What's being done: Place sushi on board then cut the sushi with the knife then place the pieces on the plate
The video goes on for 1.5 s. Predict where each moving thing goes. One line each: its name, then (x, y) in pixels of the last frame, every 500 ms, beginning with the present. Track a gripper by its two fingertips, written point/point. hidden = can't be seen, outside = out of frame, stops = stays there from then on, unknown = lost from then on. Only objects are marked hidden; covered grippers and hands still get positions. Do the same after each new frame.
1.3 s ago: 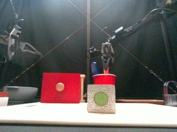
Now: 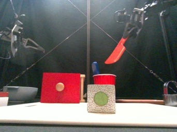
red plastic knife: (117, 51) (111, 46) (104, 49) (104, 53)
robot's left gripper: (41, 51)/(41, 51) (51, 47)/(52, 44) (71, 49)/(72, 40) (90, 61)/(93, 55)
robot's right gripper: (125, 36)/(124, 38) (127, 31)/(127, 33) (122, 33)/(122, 35) (121, 37)/(120, 39)

